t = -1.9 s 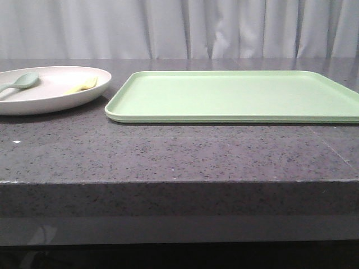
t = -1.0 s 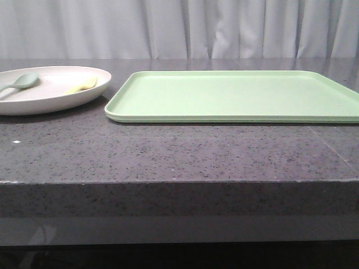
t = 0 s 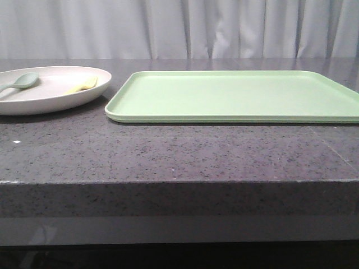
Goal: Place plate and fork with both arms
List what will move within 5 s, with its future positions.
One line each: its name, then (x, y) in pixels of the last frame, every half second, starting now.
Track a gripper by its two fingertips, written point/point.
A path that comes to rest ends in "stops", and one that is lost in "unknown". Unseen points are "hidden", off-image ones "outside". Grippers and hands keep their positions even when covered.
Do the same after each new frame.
pale pink plate: (47, 90) (47, 90) (47, 90) (47, 90) (47, 90) (47, 90) (47, 90) (47, 90) (49, 90) (51, 89) (62, 86)
yellow fork: (81, 87) (81, 87) (81, 87) (81, 87) (81, 87) (81, 87) (81, 87) (81, 87) (84, 86) (86, 86) (98, 83)
gray-green spoon: (19, 83) (19, 83) (19, 83) (19, 83) (19, 83) (19, 83) (19, 83) (19, 83) (19, 83) (20, 82) (30, 80)
robot's left gripper: outside outside outside outside outside outside outside (1, 131)/(27, 119) (19, 139)/(40, 126) (31, 134)/(34, 131) (30, 125)/(31, 124)

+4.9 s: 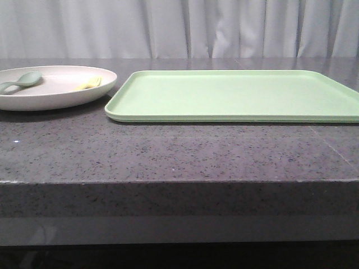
pale pink plate: (52, 88) (109, 75) (165, 63) (211, 55) (215, 66) (220, 77) (223, 85) stops
yellow fork: (89, 85) (143, 74) (197, 63) (240, 56) (244, 67) (248, 77) (251, 85) stops
gray-green spoon: (21, 82) (76, 69) (131, 56) (175, 48) (179, 59) (183, 71) (186, 80) stops
robot's left gripper: (31, 132)/(33, 131) (55, 72)/(56, 71) (140, 67)/(141, 67) (193, 98)/(195, 97) (199, 118)/(203, 115) (168, 89)/(186, 86) (104, 6)/(126, 5) outside/(21, 50) outside outside outside

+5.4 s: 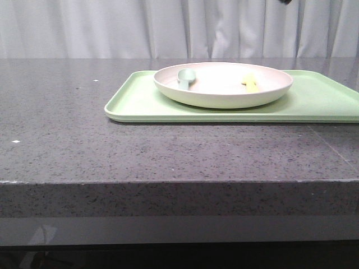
yellow fork: (251, 85) (251, 85) (251, 85) (251, 85) (251, 85) (250, 85) (246, 85) (271, 56) (300, 33) (319, 72) (330, 95)
robot's right gripper: outside (246, 33)/(278, 31) (256, 56)/(285, 55) (238, 70)/(265, 71) (236, 87)/(263, 88) (239, 89)/(257, 90) (242, 89)/(251, 90) (244, 46)/(253, 47) (307, 38)/(317, 39) (323, 85)/(334, 85) (314, 90)/(335, 90)

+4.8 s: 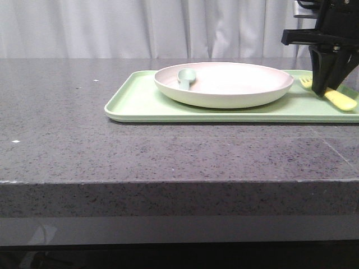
robot's right gripper: (320, 91)/(333, 91) (313, 77)/(336, 77) outside outside outside outside outside outside stops

